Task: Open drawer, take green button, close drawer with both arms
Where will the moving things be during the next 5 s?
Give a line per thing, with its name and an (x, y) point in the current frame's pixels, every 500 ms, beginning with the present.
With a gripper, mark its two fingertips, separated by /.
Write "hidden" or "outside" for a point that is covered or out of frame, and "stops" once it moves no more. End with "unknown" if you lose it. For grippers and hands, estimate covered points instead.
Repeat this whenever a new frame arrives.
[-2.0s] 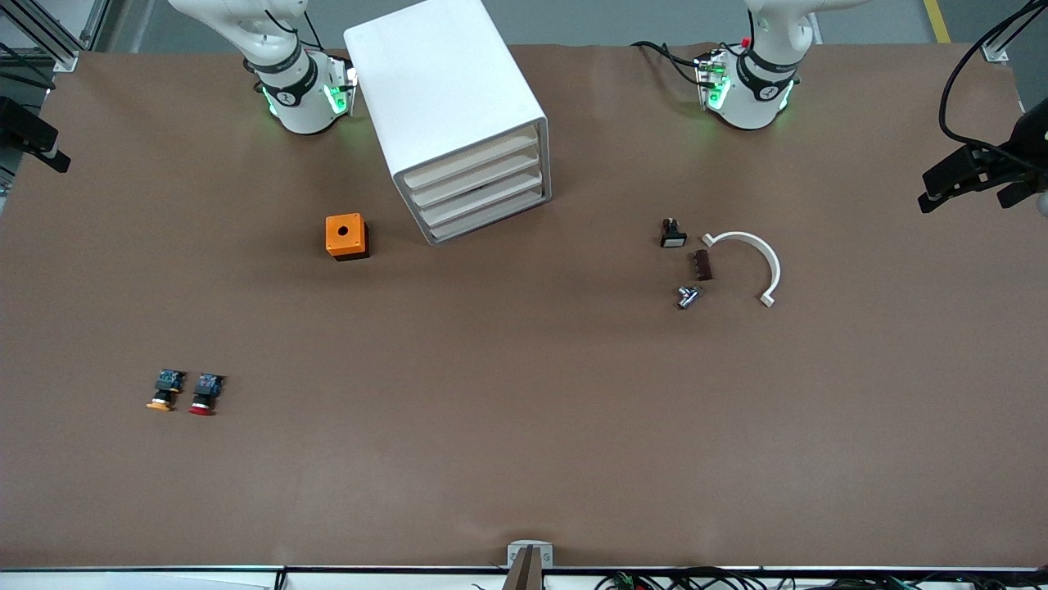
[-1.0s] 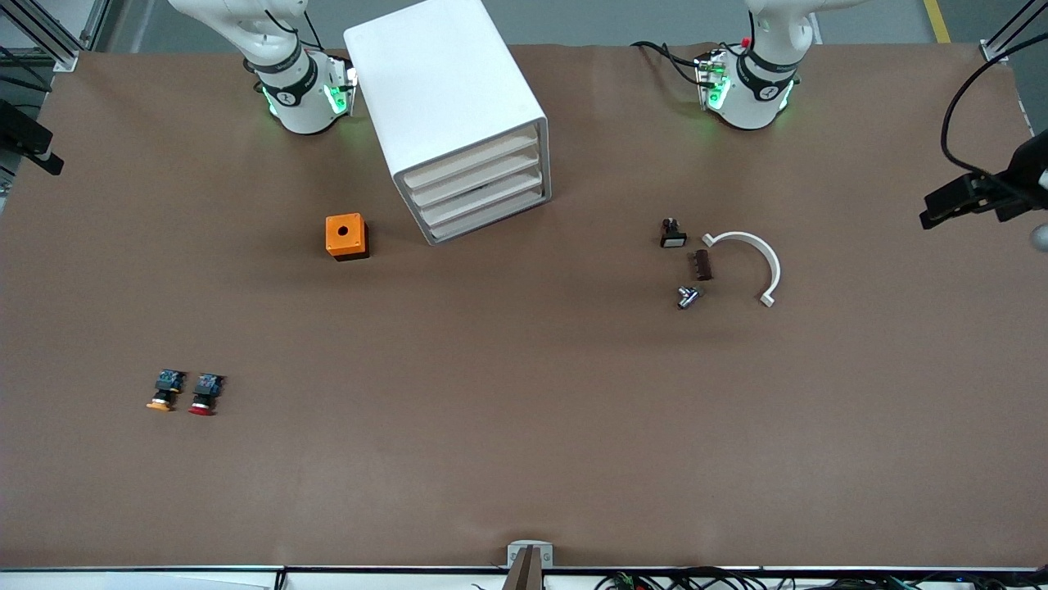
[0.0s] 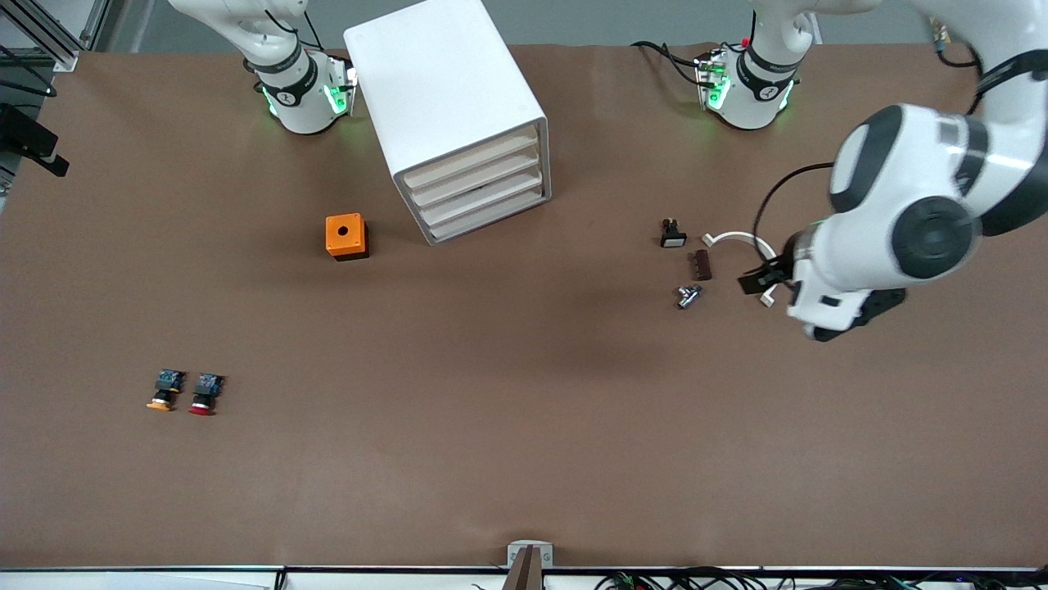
white drawer: (463, 161) (463, 161) (463, 161) (463, 161) (463, 161) (463, 161) (465, 164) (479, 194) (491, 222) (493, 225) (495, 229)
robot's left gripper: (752, 277)/(802, 250) (653, 262)/(688, 224) (610, 250)/(626, 209) (573, 237)/(578, 202) (543, 236)/(537, 208) (518, 215)/(512, 192) (502, 193)/(498, 176) (509, 211)/(508, 206) (533, 254)/(531, 249) (538, 279)/(532, 251) (564, 310)/(556, 271)
robot's right gripper: outside/(64, 171) outside/(64, 171) outside/(64, 171) outside/(64, 171) outside/(64, 171) outside/(64, 171) outside/(63, 171) outside/(63, 171) outside/(62, 171) outside/(58, 170) (30, 212)/(94, 215)

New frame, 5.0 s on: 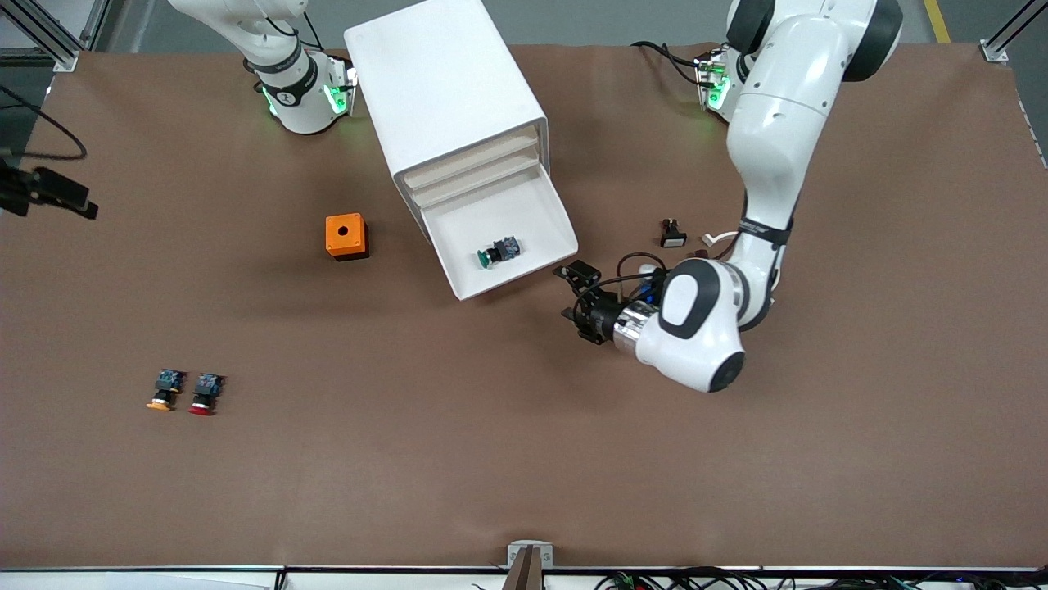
robot's left gripper: (564, 309)/(556, 271) (628, 335)/(622, 288) (685, 350)/(685, 298) (704, 346)/(714, 294) (735, 325)/(763, 277) (758, 302)/(803, 267) (757, 291)/(812, 271) (732, 297)/(786, 286) (715, 300)/(768, 291) (715, 304)/(768, 294) (724, 311)/(776, 300)
robot's right gripper: (29, 211)/(94, 214) (51, 250)/(114, 255) (79, 247)/(137, 259) (94, 246)/(150, 261) (178, 238)/(231, 261) (293, 249)/(336, 280) (415, 243)/(449, 280) (465, 235)/(495, 271) (484, 223)/(512, 257) (491, 229)/(517, 262) (493, 234)/(513, 260)

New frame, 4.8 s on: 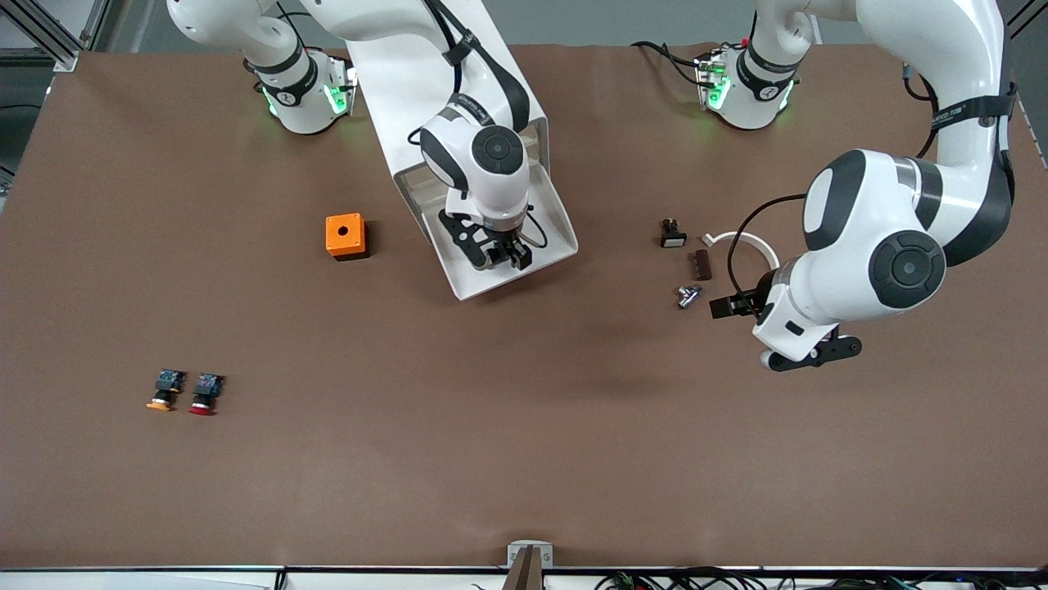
white drawer: (495, 229) (495, 229) (495, 229) (495, 229) (495, 229) (495, 229) (495, 229) (481, 197) (470, 175) (463, 161) (463, 161)
green push button: (498, 252) (474, 271) (450, 290) (388, 324) (336, 354) (291, 372) (239, 383) (237, 391) stops
robot's left gripper: (720, 309)/(772, 298) (736, 316)/(788, 304) (729, 301)/(782, 290) (678, 320)/(728, 310) (605, 326)/(651, 312) (540, 321)/(581, 307) (499, 295)/(539, 280) (474, 263)/(510, 245) (457, 240)/(492, 219) (451, 232)/(485, 210) (460, 250)/(493, 226)
robot's right gripper: (491, 231)/(515, 262) (500, 242)/(511, 256) (479, 261)/(493, 276) (379, 308)/(397, 321) (335, 334)/(355, 342) (291, 354)/(310, 359) (235, 367)/(254, 370) (232, 379)/(250, 382) (239, 383)/(257, 386) stops

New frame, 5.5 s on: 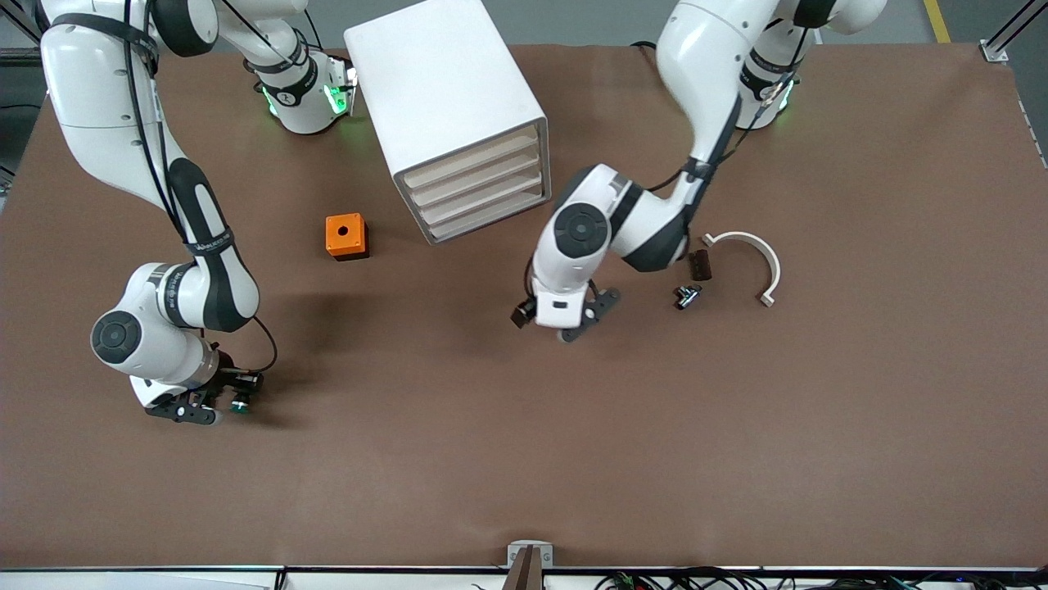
robot's left gripper: (527, 320)/(560, 291) (619, 362)/(659, 334) (671, 366)/(719, 344) (754, 357)/(812, 341) (822, 306)/(888, 292) (850, 264)/(920, 253) (853, 243)/(922, 234) (849, 233)/(918, 225) (852, 230)/(921, 223) (861, 220)/(931, 211) (860, 214)/(928, 205)
robot's right gripper: (237, 383)/(255, 386) (231, 382)/(260, 386) (221, 384)/(263, 390) (208, 379)/(252, 384) (154, 347)/(205, 351) (106, 306)/(162, 312) (62, 260)/(125, 266) (30, 257)/(97, 265) (22, 239)/(91, 246) (5, 197)/(77, 204) outside/(64, 191)

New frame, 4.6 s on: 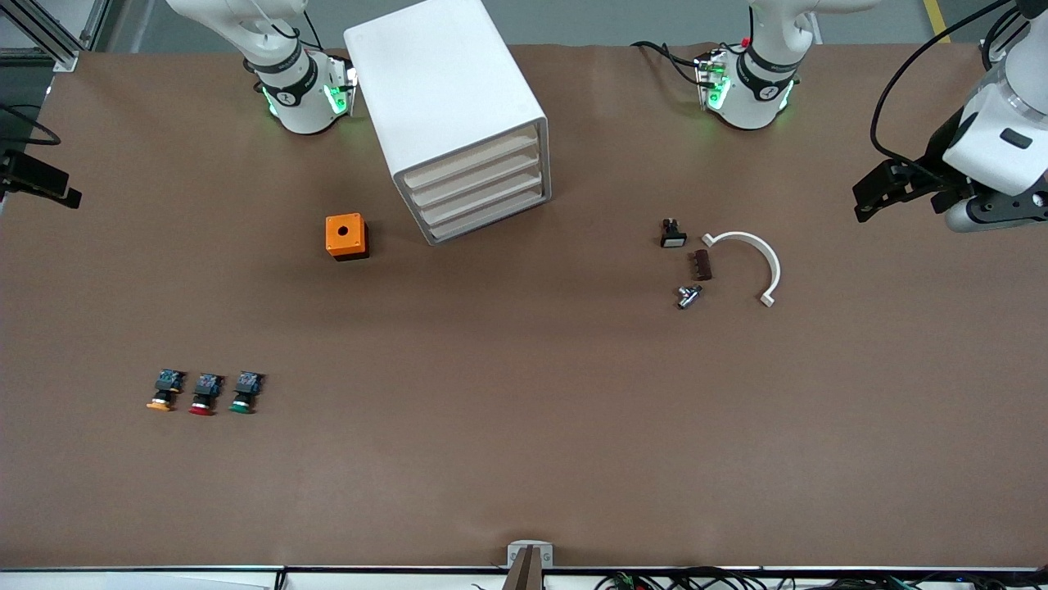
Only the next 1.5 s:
robot's right gripper: (5, 196)/(77, 201) (1, 183)/(71, 187) (24, 173)/(92, 175) (23, 180)/(92, 182)

